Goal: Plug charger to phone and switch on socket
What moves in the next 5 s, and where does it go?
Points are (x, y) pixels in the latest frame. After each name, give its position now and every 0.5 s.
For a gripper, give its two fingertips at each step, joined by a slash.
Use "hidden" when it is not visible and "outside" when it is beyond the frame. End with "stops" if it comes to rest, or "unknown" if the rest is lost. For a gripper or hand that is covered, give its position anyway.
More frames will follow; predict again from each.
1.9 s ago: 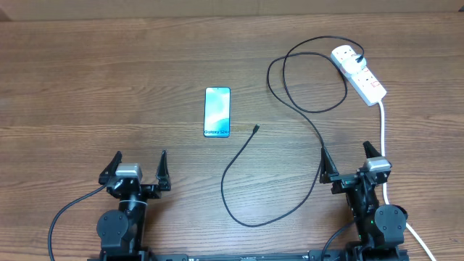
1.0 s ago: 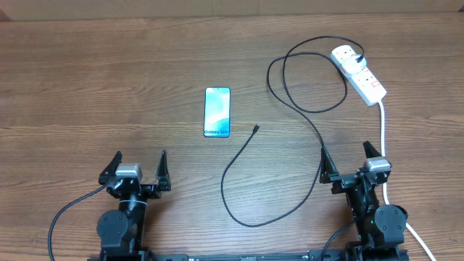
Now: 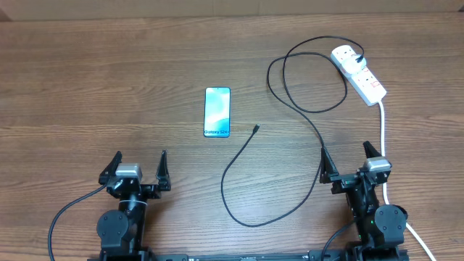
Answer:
robot's left gripper: (122, 153)/(161, 153) (122, 153)/(161, 153) (122, 153)/(161, 153) (122, 153)/(161, 153) (139, 146)/(173, 173) (96, 128)/(143, 133) (140, 97)/(180, 92) (174, 87)/(216, 81) (195, 101)/(230, 94) (204, 98)/(238, 97) (202, 94)/(235, 93)

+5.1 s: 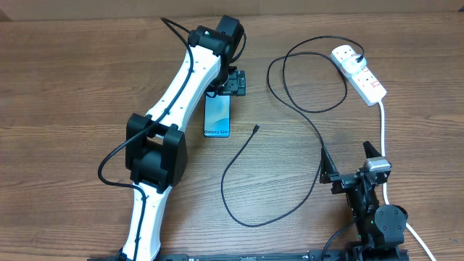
robot's left gripper: (202, 95)/(235, 94) (200, 108)/(233, 106) (201, 111)/(233, 109) (200, 110)/(231, 107) (201, 108)/(232, 107) (202, 107)/(233, 106) (201, 109)/(232, 108) (202, 113)/(233, 110) (202, 113)/(233, 110) (206, 113)/(230, 111) (206, 114)/(229, 112)

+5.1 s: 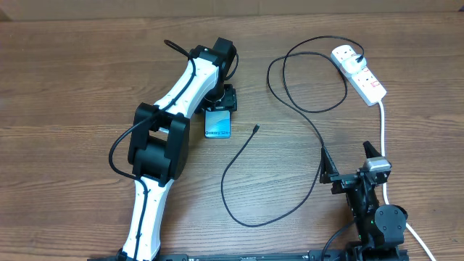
blue-screen smartphone: (218, 113) (216, 118) (226, 120) (235, 127) (240, 131) stops
robot's left gripper: (206, 115)/(229, 113) (204, 119)/(227, 117) (225, 124)/(248, 116) (225, 117)/(248, 103) (217, 121)/(249, 113) (220, 126)/(250, 118) (223, 129)/(253, 120) (225, 137)/(255, 127) (228, 136)/(255, 127) stops

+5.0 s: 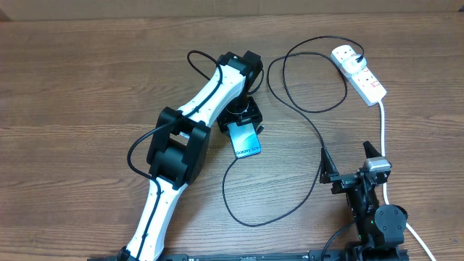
blue-screen smartphone: (242, 132) (235, 132) (232, 129) (234, 122) (240, 112) (245, 100) (251, 90) (252, 82) (251, 80) stops
robot's left gripper: (230, 135)/(251, 128) (223, 136)/(244, 128) (222, 131)/(242, 123) (226, 125)/(246, 116) (232, 115)/(247, 101) (240, 108)/(252, 90) (250, 96)/(256, 75) (251, 90)/(254, 67) (246, 88)/(249, 64) stops
robot's right gripper: (325, 148)/(364, 142) (325, 148)/(364, 142) (325, 148)/(364, 142) (325, 148)/(364, 142) (325, 148)/(364, 142) (314, 160)/(346, 138) (314, 150)/(347, 142) (290, 146)/(316, 141) (271, 136)/(309, 130) (263, 129)/(305, 127) (255, 120)/(297, 119)

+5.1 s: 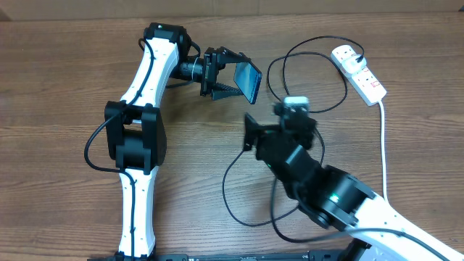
blue-screen smartphone: (248, 78) (248, 78) (247, 77) (247, 76) (247, 75) (247, 74) (256, 69) (266, 67) (260, 83) (254, 81) (253, 81)
robot's left gripper: (245, 88)/(248, 63) (245, 88)/(248, 63) (245, 88)/(248, 64) (246, 88)/(249, 65) (246, 88)/(249, 65) (246, 86)/(249, 63) (246, 85)/(250, 54) (237, 81)/(242, 54) (239, 75)/(240, 51) (240, 73)/(241, 53) (246, 76)/(247, 56)
robot's right gripper: (247, 116)/(288, 114) (246, 92)/(280, 91) (241, 92)/(265, 89) (242, 93)/(260, 90) (250, 90)/(257, 89) (255, 89)/(255, 89) (258, 87)/(258, 87) (268, 81)/(268, 81) (261, 93)/(261, 93) (255, 87)/(255, 87) (252, 87)/(252, 87)

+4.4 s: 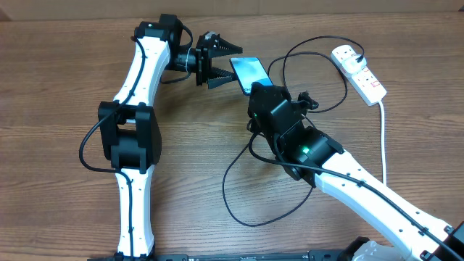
blue-screen smartphone: (254, 81) (253, 81) (253, 81) (254, 79) (253, 79) (253, 79) (253, 80) (253, 80) (246, 79) (230, 76) (200, 77)
robot's left gripper: (239, 74)/(240, 52) (245, 76)/(246, 55) (246, 78)/(248, 61) (246, 75)/(248, 63) (246, 74)/(248, 64) (246, 74)/(247, 67) (246, 74)/(247, 68) (246, 72)/(247, 70) (245, 73)/(245, 73) (223, 81)/(223, 81) (187, 57)/(187, 57)
robot's right gripper: (256, 88)/(256, 88) (253, 86)/(253, 86) (253, 86)/(253, 86) (254, 86)/(254, 86) (251, 85)/(251, 85) (252, 86)/(252, 86) (252, 86)/(252, 86) (252, 86)/(252, 86) (251, 71)/(249, 92) (279, 63)/(301, 83) (256, 103)/(282, 111)

